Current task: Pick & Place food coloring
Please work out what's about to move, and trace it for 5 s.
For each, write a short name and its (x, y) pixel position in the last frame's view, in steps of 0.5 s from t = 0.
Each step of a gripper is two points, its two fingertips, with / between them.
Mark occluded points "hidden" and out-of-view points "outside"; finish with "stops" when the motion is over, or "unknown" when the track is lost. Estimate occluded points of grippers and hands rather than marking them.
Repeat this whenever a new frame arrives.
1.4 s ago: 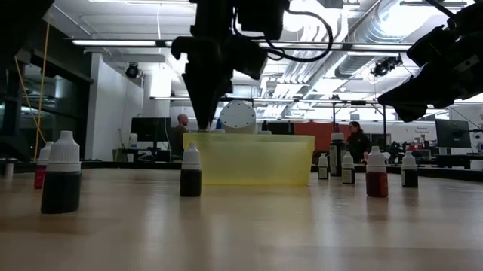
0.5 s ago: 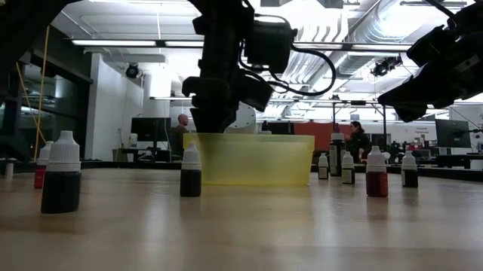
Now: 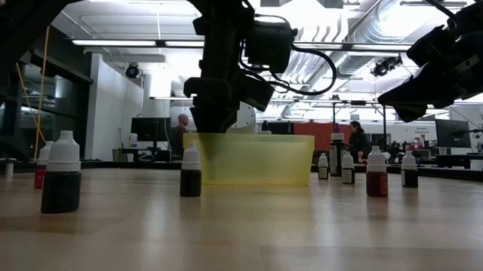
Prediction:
robot's left gripper: (212, 160)/(209, 160) (210, 159)/(205, 159) (218, 140)/(215, 140) (212, 95)/(209, 92) (179, 57)/(174, 50) (103, 83)/(102, 79) (67, 103)/(73, 100) (54, 127)/(63, 126) (50, 143)/(59, 146) (41, 157)/(48, 160) (43, 157)/(49, 160)

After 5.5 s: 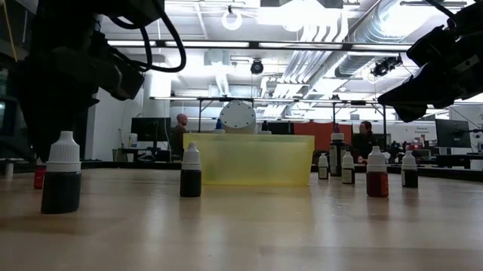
red food coloring bottle: (48, 166) (75, 136) (155, 78) (185, 104) (215, 131) (233, 148) (231, 153) (229, 157) (224, 165) stops
robot's left gripper: (47, 158)/(49, 159) (77, 124)/(79, 123) (155, 72)/(157, 69) (202, 80)/(204, 78) (226, 116)/(228, 116) (236, 142)/(239, 142) (230, 145)/(232, 145) (229, 145)/(230, 145) (223, 156)/(223, 156) (224, 156)/(226, 157) (231, 136)/(232, 136)

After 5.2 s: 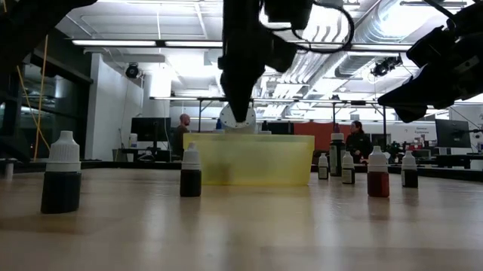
robot's left gripper: (238, 121)/(239, 120) (232, 68)/(233, 64) (173, 15)/(177, 4) (63, 6)/outside outside outside outside outside outside outside outside

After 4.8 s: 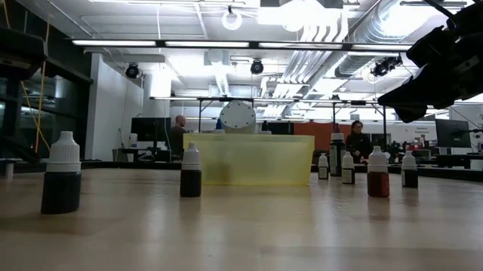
dark food coloring bottle: hidden hidden (35, 23) (166, 46) (225, 104) (243, 128) (251, 142) (251, 149) (251, 155) (251, 158) (251, 163)
robot's left gripper: outside outside outside (171, 38)/(171, 34) (227, 103)/(229, 101) (252, 127)/(255, 126) (252, 132)/(254, 132) (247, 145)/(249, 145) (252, 145)/(255, 144) (251, 149)/(254, 149) (251, 159)/(254, 159)

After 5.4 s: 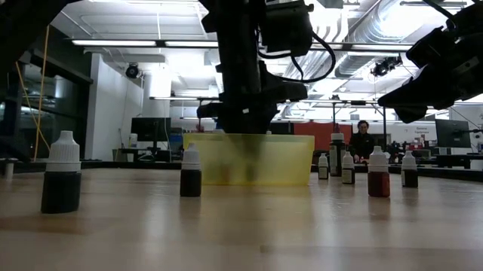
robot's left gripper: (247, 160)/(255, 160) (248, 147)/(260, 147) (242, 96)/(252, 91) (190, 40)/(191, 27) (111, 38)/(83, 15) (88, 80)/(36, 70) (93, 127)/(39, 127) (99, 144)/(47, 146) (98, 151)/(46, 154) (87, 159)/(50, 162) (72, 159)/(60, 159)

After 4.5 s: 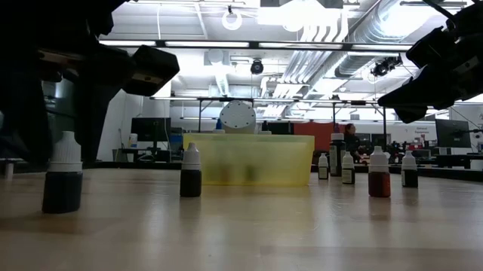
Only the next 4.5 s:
dark green food coloring bottle: (64, 173) (69, 173) (112, 148) (204, 85) (225, 95) (248, 116) (271, 148) (274, 161) (275, 164) (275, 167)
robot's left gripper: (87, 159)/(50, 162) (72, 159)/(60, 159) (119, 141)/(113, 139) (209, 52)/(210, 48) (230, 43)/(232, 41) (246, 107)/(249, 107) (271, 143)/(273, 143) (273, 156)/(275, 156) (274, 160)/(275, 160) (273, 150)/(281, 151)

